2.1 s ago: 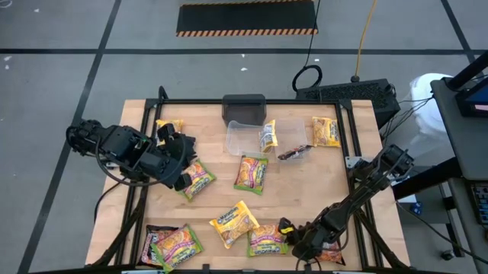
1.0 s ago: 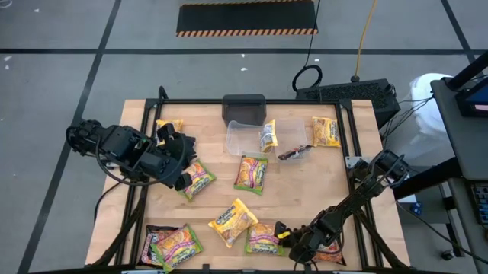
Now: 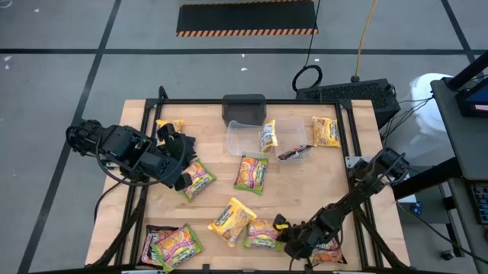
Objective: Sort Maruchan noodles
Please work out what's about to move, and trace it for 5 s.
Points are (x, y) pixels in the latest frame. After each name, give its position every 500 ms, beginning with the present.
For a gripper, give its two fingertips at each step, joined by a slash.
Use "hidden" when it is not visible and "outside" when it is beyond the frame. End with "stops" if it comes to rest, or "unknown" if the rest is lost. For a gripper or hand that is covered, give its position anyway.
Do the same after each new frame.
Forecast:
green and pink noodle packet: (263, 234) (265, 228) (266, 220) (263, 209) (261, 198) (257, 171) (256, 147) (256, 134) (255, 123) (255, 112) (248, 101)
robot's left gripper: (196, 153)/(197, 156) (196, 153)/(197, 156) (196, 153)/(197, 156) (196, 153)/(197, 156) (196, 153)/(197, 156) (198, 155)/(199, 158) (202, 160)/(203, 163) (206, 158)/(207, 161) (210, 159)/(211, 162) (210, 159)/(211, 162) (211, 146)/(212, 149)
robot's right gripper: (277, 239)/(277, 239) (276, 231)/(276, 231) (273, 222)/(273, 222) (269, 210)/(269, 210) (264, 193)/(264, 193) (261, 158)/(261, 158) (260, 135)/(260, 135) (262, 120)/(262, 120) (264, 107)/(264, 107) (262, 93)/(262, 93) (249, 78)/(249, 78)

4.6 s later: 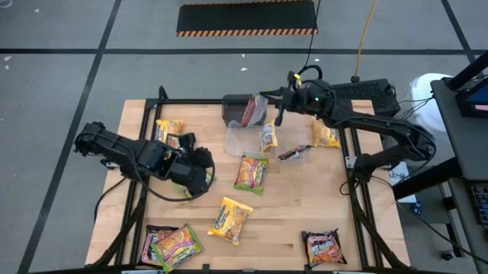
green and pink noodle packet: (255, 110) (246, 99) (242, 91) (245, 101) (240, 117) (241, 117) (242, 117) (242, 117) (242, 117) (242, 117) hidden
robot's left gripper: (210, 158)/(211, 161) (211, 143)/(212, 146) (209, 132)/(211, 135) (209, 131)/(211, 134) (209, 131)/(210, 134) (209, 131)/(210, 134) (210, 132)/(210, 132) (213, 120)/(213, 121) (220, 117)/(220, 118) (224, 113)/(224, 115) (236, 118)/(236, 121)
robot's right gripper: (260, 92)/(260, 92) (247, 75)/(247, 75) (248, 77)/(248, 77) (251, 81)/(251, 81) (256, 80)/(256, 80) (255, 84)/(255, 84) (260, 107)/(260, 107) (281, 127)/(281, 127) (293, 130)/(293, 130) stops

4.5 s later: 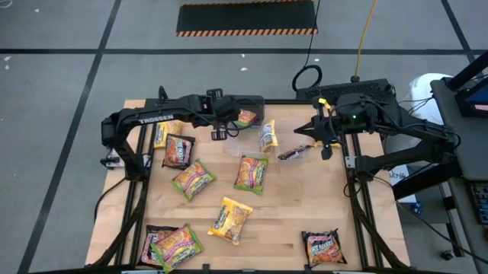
robot's left gripper: (224, 113)/(224, 115) (236, 118)/(236, 121) (239, 122)/(238, 125) (238, 121)/(238, 124) (239, 123)/(238, 126) (238, 121)/(238, 124) (239, 124)/(239, 127) (237, 120)/(237, 123) (237, 121)/(237, 124) (232, 124)/(232, 127) (233, 124)/(233, 124)

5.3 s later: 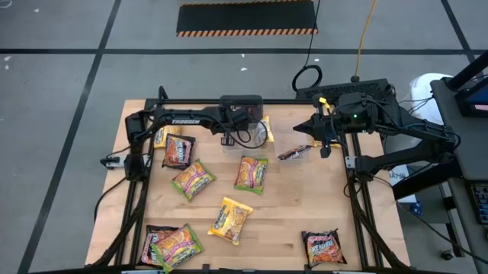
green and pink noodle packet: (244, 115) (246, 115) (247, 115) (239, 114) (232, 114) (227, 113) (225, 113) stops
robot's left gripper: (232, 122)/(232, 122) (235, 114)/(235, 114) (238, 111)/(238, 111) (234, 106)/(234, 106) (222, 108)/(222, 108) (219, 104)/(219, 104) (221, 102)/(221, 102) (222, 99)/(223, 99) (222, 100)/(225, 99) (222, 97)/(225, 97) (219, 90)/(222, 91)

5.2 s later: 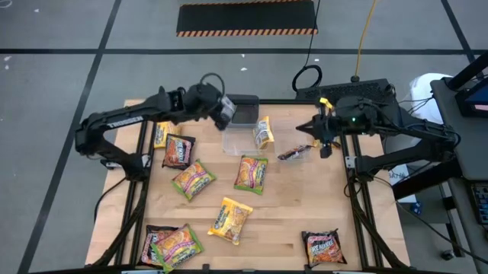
black and orange noodle packet: (323, 248) (323, 248) (323, 248) (323, 248) (323, 248) (323, 248) (324, 248) (324, 248) (321, 245) (309, 237) (296, 219)
robot's left gripper: (222, 104)/(225, 106) (225, 129)/(227, 133) (226, 135)/(228, 138) (227, 139)/(228, 143) (228, 147)/(228, 151) stops
robot's right gripper: (296, 129)/(296, 129) (315, 161)/(315, 161) (320, 192)/(320, 192) (321, 209)/(319, 204) (317, 229)/(315, 224) (318, 235)/(316, 231) (316, 238)/(313, 234) (313, 237)/(312, 235) (312, 235)/(312, 235) (303, 226)/(303, 226) (299, 210)/(299, 210)

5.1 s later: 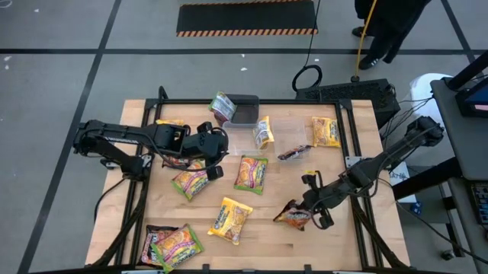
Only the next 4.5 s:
black and orange noodle packet: (294, 215) (287, 197) (286, 186) (286, 177) stops
robot's right gripper: (298, 209)/(298, 209) (292, 193)/(292, 193) (293, 177)/(293, 177) (295, 180)/(295, 180) (300, 180)/(300, 177) (309, 182)/(308, 176) (307, 178)/(307, 172) (305, 178)/(304, 173) (301, 178)/(301, 178) (301, 177)/(301, 177)

